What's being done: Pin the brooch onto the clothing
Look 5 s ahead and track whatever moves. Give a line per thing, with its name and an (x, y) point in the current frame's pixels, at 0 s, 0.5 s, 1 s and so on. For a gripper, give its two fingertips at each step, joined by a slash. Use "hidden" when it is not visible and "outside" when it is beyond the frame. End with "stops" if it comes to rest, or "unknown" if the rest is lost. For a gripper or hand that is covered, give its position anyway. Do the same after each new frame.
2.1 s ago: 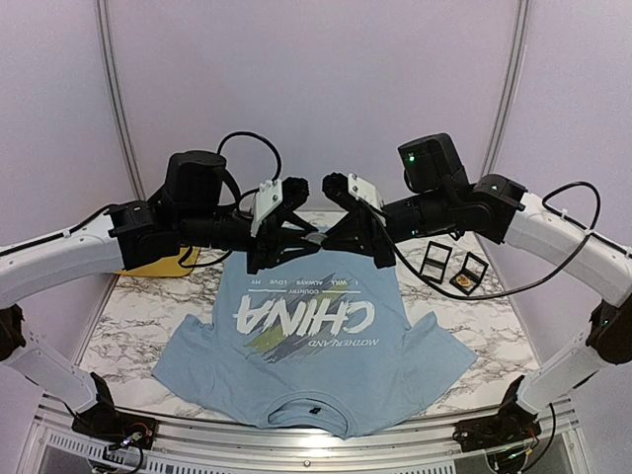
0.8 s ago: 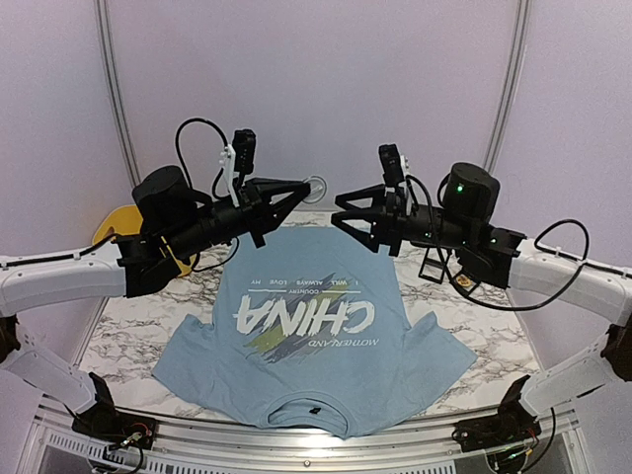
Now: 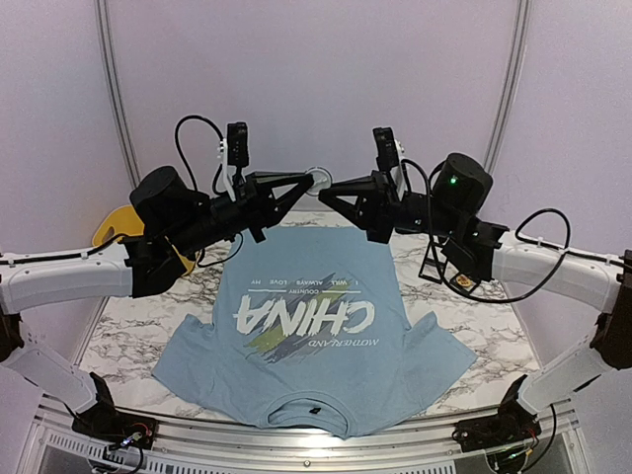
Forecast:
round multicolored brooch: (318, 181) (315, 187) (317, 202) (319, 217) (321, 229) (322, 218) (323, 215) (323, 217) stops
robot's left gripper: (311, 179)/(311, 179) (303, 181)/(317, 199) (297, 210)/(307, 235) (308, 237)/(309, 242) (310, 228)/(310, 228) (311, 216)/(311, 216) (312, 216)/(312, 216) (314, 220)/(314, 220) (315, 225)/(315, 226) (308, 218)/(308, 218) (312, 222)/(312, 222)
robot's right gripper: (320, 194)/(320, 194) (321, 199)/(321, 199) (335, 227)/(335, 227) (328, 249)/(328, 249) (331, 270)/(336, 228) (334, 220)/(334, 206) (322, 225)/(322, 221) (321, 225)/(321, 225) (314, 234)/(316, 223) (338, 246)/(342, 205) (331, 224)/(333, 214)

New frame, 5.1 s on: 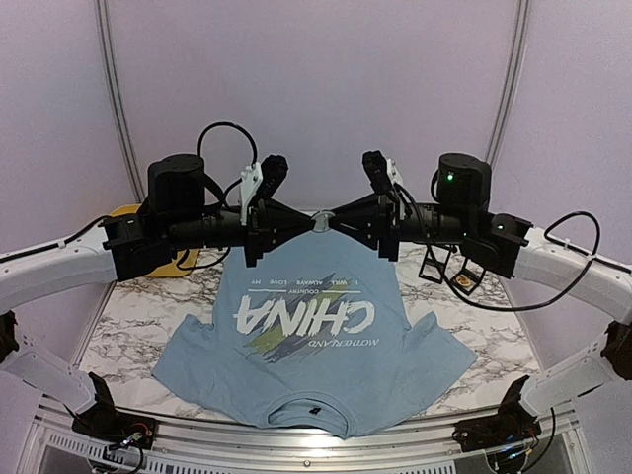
round multicolored brooch: (323, 221) (329, 216) hidden hidden (394, 292) (380, 313) (362, 336) (355, 345) stops
robot's left gripper: (312, 223)/(312, 223) (312, 223)/(312, 223) (309, 245)/(332, 281) (347, 339)/(351, 361) (353, 361)/(353, 361) (347, 357)/(347, 357) (346, 354)/(346, 354) (347, 351)/(347, 351) stops
robot's right gripper: (330, 222)/(331, 218) (330, 222)/(330, 222) (382, 255)/(382, 255) (399, 298)/(399, 298) (401, 293)/(401, 293) (383, 325)/(383, 325) (367, 340)/(367, 340) (359, 348)/(359, 348) (357, 353)/(357, 353) (358, 347)/(358, 347) (358, 348)/(358, 348)

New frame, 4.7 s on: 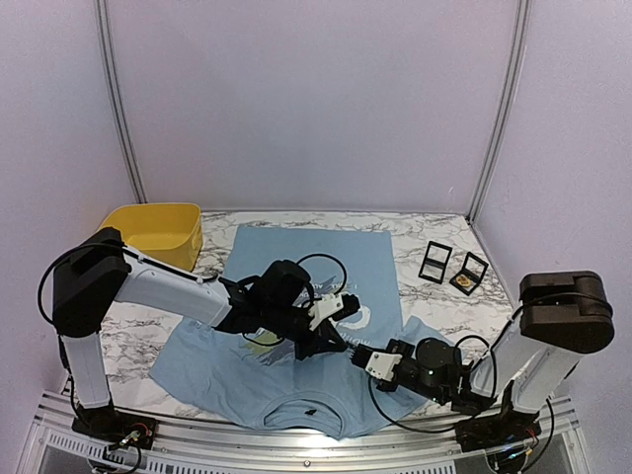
round multicolored brooch: (354, 347) (354, 349) (351, 349) (348, 352) (345, 356) (345, 355) (345, 353) (345, 351) stops
robot's right gripper: (360, 348)/(360, 348) (357, 352)/(357, 352) (355, 353)/(355, 353) (353, 357)/(353, 357) (351, 360)/(351, 360) (351, 358)/(351, 358) (347, 367)/(348, 357) (343, 359)/(343, 358) (337, 353)/(338, 350) (343, 353)/(343, 353) (352, 352)/(353, 343)

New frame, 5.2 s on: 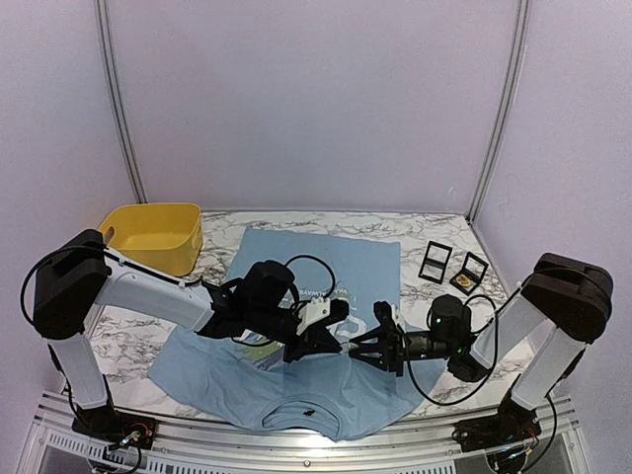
round multicolored brooch: (349, 347) (349, 349) (348, 347) (346, 344) (346, 343) (348, 346) hidden (342, 362) (354, 349) (362, 341) (362, 341)
blue printed T-shirt: (307, 336) (307, 336) (307, 336) (307, 335) (307, 335) (307, 336) (308, 336) (309, 335) (312, 327) (315, 322) (315, 322)
robot's left gripper: (339, 350)/(339, 350) (339, 350)/(339, 350) (339, 350)/(339, 350) (337, 347)/(337, 347) (337, 345)/(337, 345) (336, 350)/(336, 351) (333, 357)/(323, 388) (303, 297)/(313, 322) (259, 273)/(278, 282) (245, 257)/(268, 268) (233, 238)/(264, 250)
robot's right gripper: (351, 352)/(351, 344) (350, 356)/(350, 349) (349, 353)/(349, 349) (346, 348)/(346, 348) (347, 346)/(347, 344) (359, 340)/(361, 328) (370, 318)/(379, 307) (382, 286)/(384, 285) (387, 263)/(387, 263) (392, 244)/(399, 243) (453, 276)/(477, 278)

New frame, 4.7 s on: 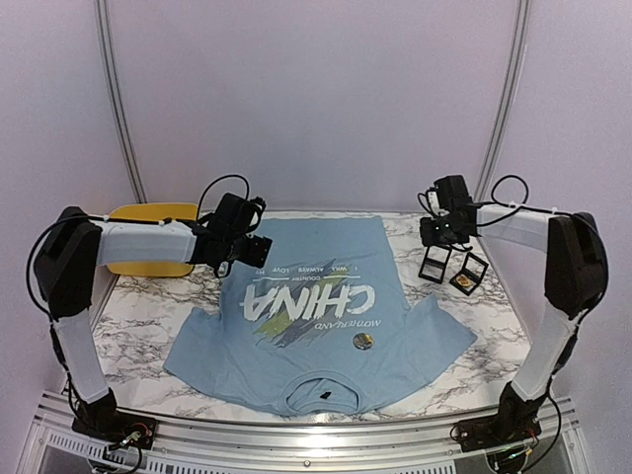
round orange brooch: (463, 281) (463, 281) hidden hidden hidden (409, 261) (346, 288) (330, 308) (327, 311) (331, 304) (337, 264)
robot's left gripper: (237, 239)/(265, 250) (234, 240)/(266, 252) (236, 240)/(267, 253) (237, 240)/(268, 253) (242, 242)/(272, 258) (292, 248)/(302, 289) (324, 277)/(318, 313) (323, 296)/(319, 312) (323, 307)/(322, 310) (325, 303)/(325, 303) (328, 267)/(328, 267)
robot's right gripper: (424, 237)/(436, 236) (454, 275)/(476, 278) (449, 277)/(467, 279) (452, 280)/(462, 282) (451, 276)/(461, 277) (399, 260)/(407, 256) (344, 301)/(344, 289) (331, 321)/(330, 308) (328, 322)/(326, 309) (331, 326)/(329, 297) (351, 286)/(353, 257)

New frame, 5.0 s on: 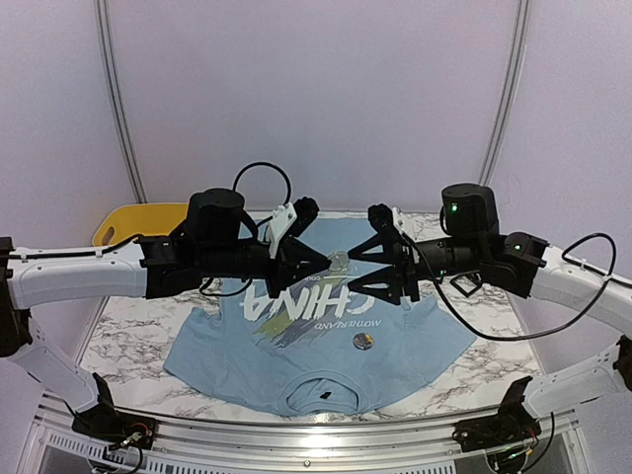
round orange brooch: (338, 261) (340, 263) (339, 265) (338, 260) (335, 246) (335, 245) (333, 248) (332, 249) (333, 252) (331, 253) (328, 261)
robot's left gripper: (328, 264)/(328, 264) (330, 266)/(330, 266) (330, 270)/(330, 270) (327, 263)/(330, 269) (321, 245)/(323, 252) (323, 249)/(323, 249) (323, 253)/(323, 253) (321, 253)/(321, 253) (322, 256)/(322, 256) (322, 258)/(322, 258) (318, 266)/(318, 266)
robot's right gripper: (350, 286)/(351, 258) (353, 275)/(354, 259) (348, 267)/(348, 266) (344, 266)/(344, 266) (343, 251)/(343, 251) (340, 261)/(339, 246) (333, 253)/(333, 247) (333, 258)/(333, 253) (333, 259)/(333, 254) (329, 259)/(329, 257) (324, 270)/(324, 268)

